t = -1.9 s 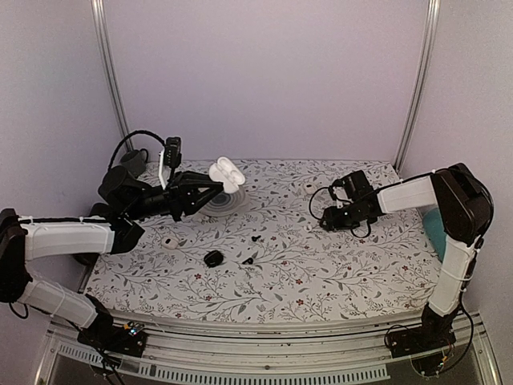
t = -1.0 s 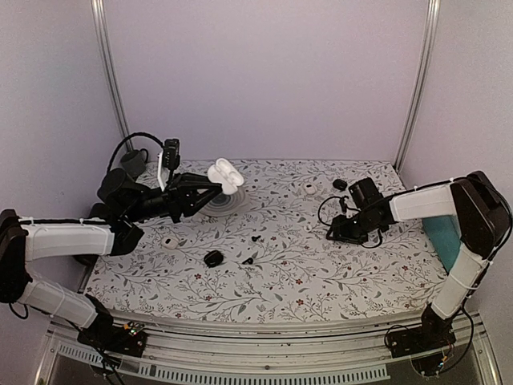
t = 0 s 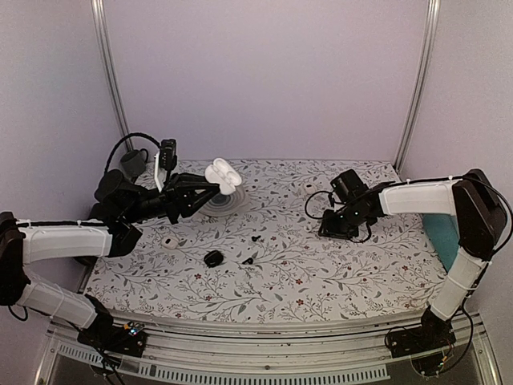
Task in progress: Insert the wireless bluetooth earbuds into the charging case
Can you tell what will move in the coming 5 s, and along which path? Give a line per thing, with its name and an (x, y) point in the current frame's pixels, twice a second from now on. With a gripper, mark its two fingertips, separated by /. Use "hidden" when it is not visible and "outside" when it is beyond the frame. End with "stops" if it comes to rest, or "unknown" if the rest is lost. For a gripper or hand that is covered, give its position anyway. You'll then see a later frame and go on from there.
robot's right gripper: (319, 234)/(330, 235) (322, 242)/(335, 243) (319, 241)/(332, 244) (310, 243)/(323, 246) (325, 216)/(338, 221) (339, 213)/(351, 218) (333, 225)/(344, 231) (316, 238)/(328, 245) (318, 239)/(331, 244) (314, 235)/(323, 233) (313, 247)/(321, 244)

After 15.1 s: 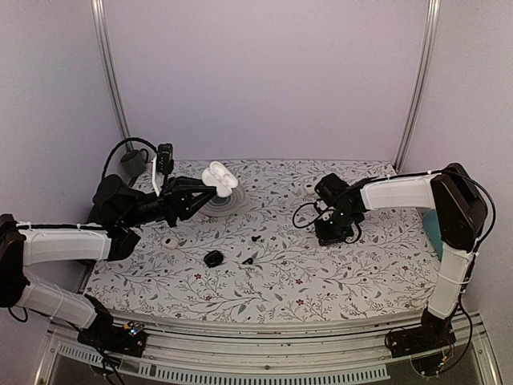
white charging case: (220, 179) (222, 180) (232, 186) (243, 186) (246, 185) (247, 186) (249, 189) (249, 189) (247, 185) (244, 181) (244, 180)
white earbud: (324, 247) (324, 245) (323, 232) (315, 201) (292, 172) (264, 176) (249, 179) (247, 180) (244, 177) (241, 172) hidden
robot's left gripper: (216, 185)/(215, 190) (216, 185)/(215, 190) (227, 192)/(227, 196) (239, 192)/(238, 195) (242, 191)/(240, 194) (244, 193)/(242, 195) (246, 194)/(244, 197) (246, 195)/(244, 198) (245, 191)/(243, 194) (243, 186)/(241, 189) (243, 184)/(241, 187)
robot's right gripper: (321, 243)/(326, 242) (323, 242)/(324, 242) (324, 231)/(325, 231) (316, 196)/(317, 196) (296, 168)/(296, 168) (265, 175)/(265, 175) (250, 178)/(250, 178) (246, 180)/(247, 180) (240, 175)/(241, 175) (237, 171)/(240, 169) (235, 171)/(241, 167)

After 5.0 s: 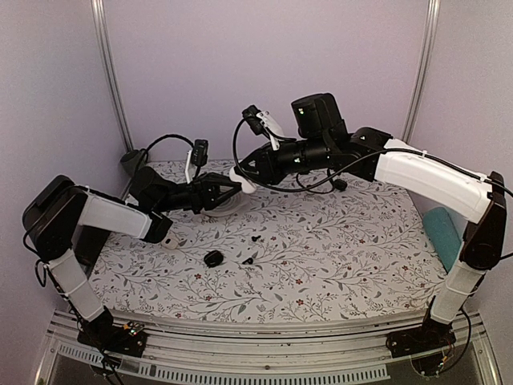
white charging case: (244, 180) (244, 178) (243, 176) (241, 172) (239, 172) (238, 171) (238, 170) (244, 168) (251, 168) (254, 172) (250, 175)
robot's right gripper: (235, 171)/(241, 167) (234, 169)/(242, 165) (237, 161)/(247, 157) (243, 161)/(256, 156) (251, 176)/(259, 173) (248, 171)/(251, 171) (249, 171)/(250, 170) (252, 171)/(253, 171) (259, 168)/(260, 167) (264, 169)/(265, 167) (260, 172)/(261, 170)

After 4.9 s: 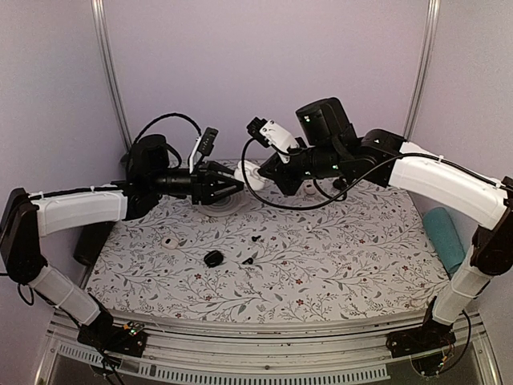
white charging case: (250, 175) (250, 176) (251, 178) (248, 182) (242, 186) (238, 183) (231, 178) stops
white earbud: hidden hidden hidden hidden hidden (231, 181) (224, 176) stops
robot's left gripper: (244, 179)/(243, 187) (244, 177)/(243, 184) (245, 181)/(244, 184) (243, 188)/(242, 191) (239, 191)/(239, 195) (230, 184)/(230, 188) (225, 180)/(225, 184) stops
robot's right gripper: (260, 172)/(261, 170) (259, 173)/(260, 172) (259, 174)/(260, 173) (252, 178)/(261, 167) (248, 184)/(259, 174) (296, 171)/(311, 167) (302, 212)/(311, 212) (303, 226)/(312, 227) (299, 221)/(310, 222) stops

